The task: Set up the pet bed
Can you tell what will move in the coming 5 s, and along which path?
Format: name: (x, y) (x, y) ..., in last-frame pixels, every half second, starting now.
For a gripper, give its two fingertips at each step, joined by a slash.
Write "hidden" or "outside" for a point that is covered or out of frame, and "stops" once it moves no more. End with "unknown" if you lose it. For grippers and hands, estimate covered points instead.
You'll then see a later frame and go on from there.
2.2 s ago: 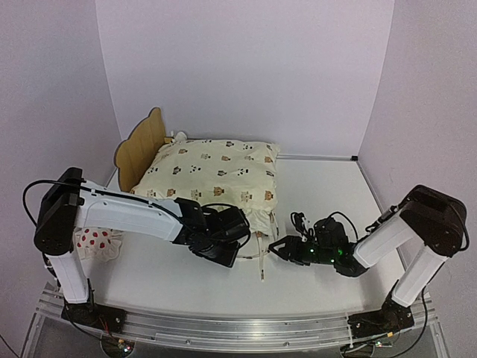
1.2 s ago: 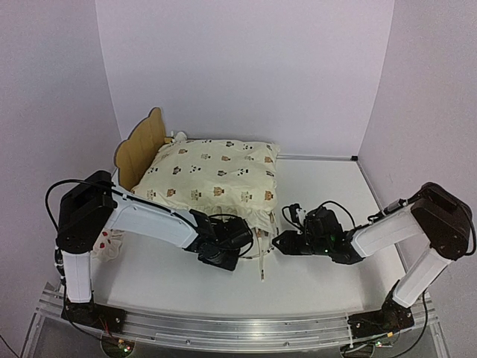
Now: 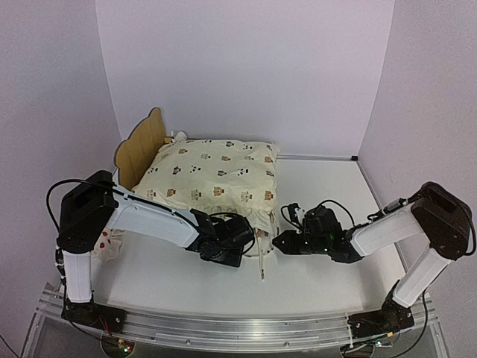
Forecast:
robot's left gripper: (217, 253)/(237, 256) (218, 241)/(238, 243) (217, 246)/(233, 248) (218, 250)/(231, 252) (224, 252)/(227, 253) (238, 253)/(238, 253) (270, 236)/(270, 236) (274, 238)/(274, 238) (281, 234)/(281, 234) stops
robot's right gripper: (273, 241)/(277, 242) (274, 241)/(277, 242) (274, 242)/(277, 242) (274, 243)/(277, 243) (272, 242)/(275, 243) (272, 241)/(272, 241) (276, 238)/(276, 238) (282, 239)/(282, 239) (284, 241)/(285, 241) (306, 238)/(312, 238) (284, 245)/(291, 243)

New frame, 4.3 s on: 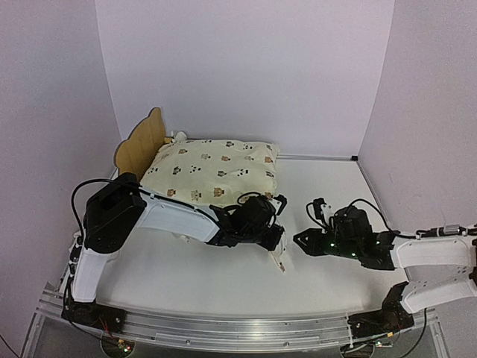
robot's left gripper: (279, 234)/(279, 234) (279, 234)/(279, 234) (280, 234)/(280, 234) (282, 234)/(283, 234) (284, 233)/(284, 233) (285, 229)/(285, 229) (282, 230)/(284, 230) (271, 229)/(285, 233) (266, 244)/(281, 250) (271, 255)/(284, 261) (274, 256)/(283, 260)
robot's right gripper: (295, 238)/(301, 238) (297, 244)/(303, 243) (278, 241)/(284, 239) (277, 239)/(286, 237) (276, 238)/(283, 237) (276, 234)/(278, 233) stops

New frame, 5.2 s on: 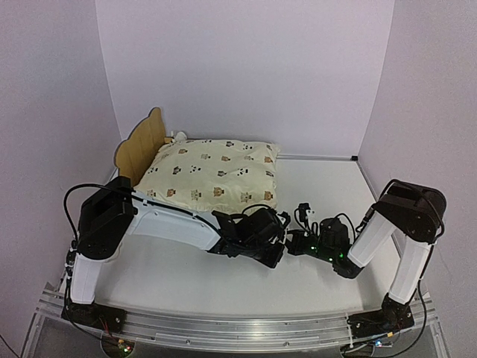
wooden pet bed frame: (194, 177) (194, 177) (194, 177) (194, 177) (192, 178) (190, 178) (189, 178) (189, 178) (188, 178) (186, 180) (185, 181)
cream animal-print cushion with ties: (209, 185) (209, 185) (209, 185) (209, 185) (208, 184) (206, 185) (204, 185) (204, 185) (204, 185) (202, 187) (200, 188)
robot's left gripper: (277, 255)/(281, 256) (269, 254)/(269, 254) (246, 246)/(247, 247) (204, 232)/(204, 232) (193, 230)/(193, 230) (185, 232)/(186, 232) (165, 232)/(174, 232) (156, 223)/(166, 222) (159, 223)/(167, 221) (155, 220)/(163, 219) (144, 222)/(152, 221)
robot's right gripper: (279, 233)/(279, 233) (282, 234)/(282, 234) (286, 227)/(286, 227) (297, 200)/(297, 200) (310, 201)/(310, 201) (321, 199)/(326, 199) (297, 154)/(307, 160) (287, 146)/(291, 154) (275, 147)/(278, 153) (275, 158)/(276, 160) (268, 184)/(270, 188)

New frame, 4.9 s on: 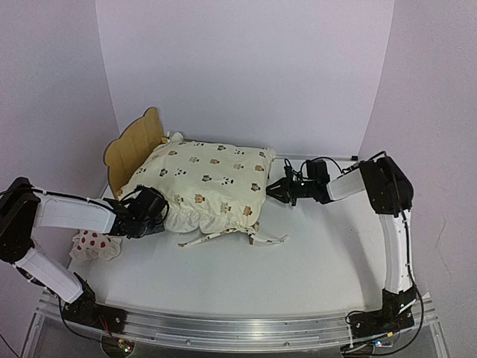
wooden pet bed frame: (185, 181) (185, 181) (185, 181) (185, 181) (186, 182) (198, 190) (211, 199) (212, 200) (212, 200) (217, 201) (230, 198)
cream animal-print cushion with ties: (200, 188) (200, 188) (200, 188) (200, 188) (200, 189) (211, 201) (221, 212) (222, 213) (222, 213) (224, 214) (224, 209)
robot's left gripper: (147, 222)/(155, 220) (136, 215)/(152, 212) (136, 215)/(152, 211) (138, 215)/(153, 211) (142, 220)/(157, 217) (144, 220)/(157, 217) (142, 224)/(156, 221) (142, 223)/(155, 220) (142, 224)/(155, 221) (145, 220)/(158, 218) (160, 196)/(173, 196)
robot's right gripper: (267, 189)/(268, 192) (276, 165)/(282, 177) (265, 170)/(273, 186) (264, 166)/(265, 184) (259, 171)/(260, 184) (272, 196)/(275, 210) (293, 219)/(299, 238) (324, 193)/(336, 202) (305, 169)/(310, 173) (295, 195)/(298, 199) (293, 234)/(299, 237)

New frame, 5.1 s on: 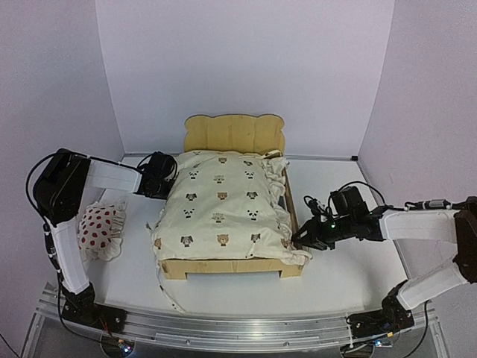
wooden pet bed frame: (232, 198) (230, 200) (230, 200) (230, 200) (230, 200) (236, 202) (253, 200) (269, 204) (274, 204) (278, 201) (279, 193)
cream animal-print cushion with ties: (224, 208) (223, 208) (223, 208) (223, 208) (223, 208) (226, 208) (240, 199) (249, 202) (250, 200) (255, 196) (260, 186)
robot's left gripper: (164, 191)/(176, 193) (164, 186)/(180, 188) (142, 183)/(166, 183) (146, 198)/(162, 198) (186, 247)/(194, 250) (191, 236)/(203, 241) (182, 189)/(204, 194) (149, 210)/(168, 212) (158, 220)/(171, 220) (172, 208)/(183, 208) (183, 194)/(194, 194)
robot's right gripper: (291, 239)/(297, 242) (292, 205)/(311, 208) (297, 148)/(316, 148) (292, 131)/(300, 132) (290, 131)/(292, 132) (303, 138)/(304, 137) (335, 155)/(338, 155) (359, 182)/(362, 183) (359, 197)/(363, 198) (362, 203)/(365, 205) (351, 202)/(362, 211)

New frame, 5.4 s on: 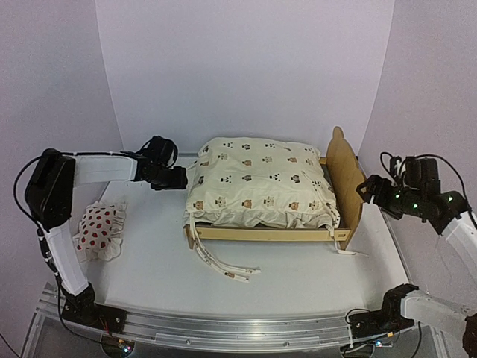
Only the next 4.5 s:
robot's left gripper: (169, 183)/(186, 182) (163, 202)/(179, 202) (176, 244)/(188, 245) (185, 246)/(196, 247) (190, 244)/(199, 246) (200, 240)/(201, 240) (206, 219)/(206, 219) (204, 180)/(204, 180) (208, 181)/(208, 181) (210, 180)/(211, 180)
robot's right gripper: (358, 188)/(378, 200) (305, 161)/(319, 168) (234, 190)/(251, 185) (232, 196)/(249, 191) (232, 196)/(249, 191) (232, 197)/(249, 192) (215, 212)/(231, 205) (212, 210)/(226, 204) (206, 207)/(216, 202) (204, 189)/(205, 189)

